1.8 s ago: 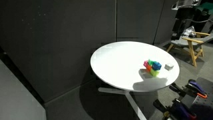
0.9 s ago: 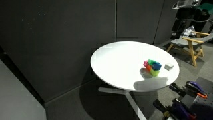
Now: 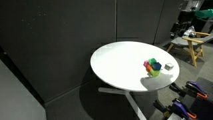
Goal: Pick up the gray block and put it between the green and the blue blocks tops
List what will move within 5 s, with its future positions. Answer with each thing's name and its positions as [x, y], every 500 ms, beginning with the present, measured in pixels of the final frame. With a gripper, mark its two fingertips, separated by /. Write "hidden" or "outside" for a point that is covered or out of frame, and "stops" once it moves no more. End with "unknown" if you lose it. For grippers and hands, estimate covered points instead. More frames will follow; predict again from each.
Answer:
gripper: [180, 37]/[172, 39] [182, 38]/[174, 40] [182, 41]/[173, 43] [182, 46]/[173, 48] [180, 51]/[172, 53] [179, 53]/[171, 55] [179, 53]/[171, 55] [178, 54]/[170, 55] [177, 56]/[169, 58] [175, 58]/[168, 60] [173, 60]/[166, 62]

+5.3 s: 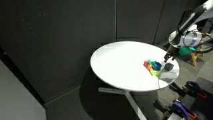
gray block: [169, 67] [169, 67] [169, 67] [169, 67] [169, 67] [169, 67] [169, 66] [170, 64] [171, 61] [171, 57] [169, 55]
gripper: [172, 61]/[165, 62] [172, 61]/[166, 63] [172, 62]/[167, 65] [172, 64]/[167, 66] [172, 64]/[167, 67] [171, 66]/[168, 67] [171, 65]/[168, 67] [173, 63]/[169, 65] [173, 60]/[170, 61] [173, 55]/[170, 57] [173, 53]/[168, 55]

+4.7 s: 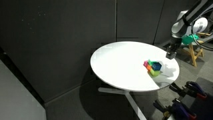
gray block: [171, 55] [168, 56] [164, 57] [160, 57] [158, 56] [156, 56] [154, 57] [155, 57] [155, 57] stops
gripper: [173, 54]/[169, 56] [171, 54]/[167, 56] [166, 55]/[161, 56] [163, 56]/[158, 57] [161, 55]/[156, 56] [159, 55]/[154, 56] [158, 55]/[152, 56] [158, 56]/[152, 57] [159, 56]/[153, 57] [159, 57]/[153, 58] [160, 57]/[153, 58]

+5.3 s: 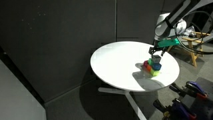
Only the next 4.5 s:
gripper: [162, 56]/[152, 58] [163, 56]/[153, 58] [165, 55]/[156, 57] [169, 54]/[161, 57] [173, 52]/[165, 55] [174, 48]/[165, 51] [174, 45]/[163, 47] [173, 41]/[161, 44] [175, 40]/[164, 43] [175, 40]/[164, 43]

